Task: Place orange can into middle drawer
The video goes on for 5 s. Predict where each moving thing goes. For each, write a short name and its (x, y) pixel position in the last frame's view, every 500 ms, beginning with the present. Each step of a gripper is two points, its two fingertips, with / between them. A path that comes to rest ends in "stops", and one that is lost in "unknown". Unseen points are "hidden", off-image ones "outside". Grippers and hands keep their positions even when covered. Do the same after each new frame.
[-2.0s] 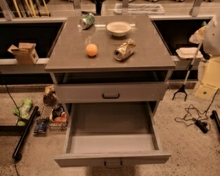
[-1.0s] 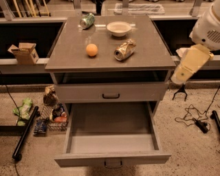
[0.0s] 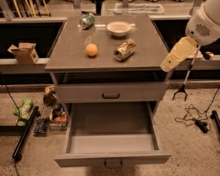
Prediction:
robot gripper with yellow fingers: (164, 69)/(200, 45) (158, 56)/(197, 41) (153, 46)/(195, 40) (150, 46)/(191, 42) (144, 46)/(185, 47) (137, 46)/(176, 52) (134, 46)/(173, 54) (131, 46)/(170, 55) (129, 44)/(168, 55) (127, 43)/(165, 54) (124, 41)/(162, 53)

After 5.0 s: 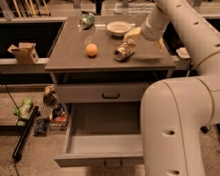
orange can: (125, 50) (125, 50) (126, 50) (132, 50) (136, 50) (144, 46) (147, 47) (149, 49) (153, 52) (157, 55) (151, 67)
robot gripper with yellow fingers: (124, 41)/(162, 53) (119, 44)/(157, 54) (117, 49)/(151, 58) (122, 48)/(148, 56) (129, 46)/(145, 51) (137, 41)/(155, 48) (140, 41)/(159, 48) (142, 43)/(161, 49) (144, 46)/(163, 49) (147, 48)/(165, 50) (141, 61)/(158, 62)

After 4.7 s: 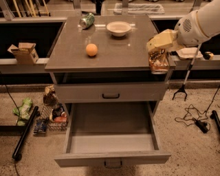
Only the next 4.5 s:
orange can: (158, 56) (148, 73) (138, 89) (132, 101) (125, 113) (116, 124) (112, 128) (109, 131) stops
robot gripper with yellow fingers: (148, 49)/(166, 51) (137, 68)/(154, 68) (127, 87)/(143, 86) (120, 99)/(136, 98) (114, 111)/(129, 110) (107, 124)/(120, 122) (104, 127)/(116, 125) (102, 129)/(114, 127) (102, 129)/(114, 128) (103, 129)/(115, 129)

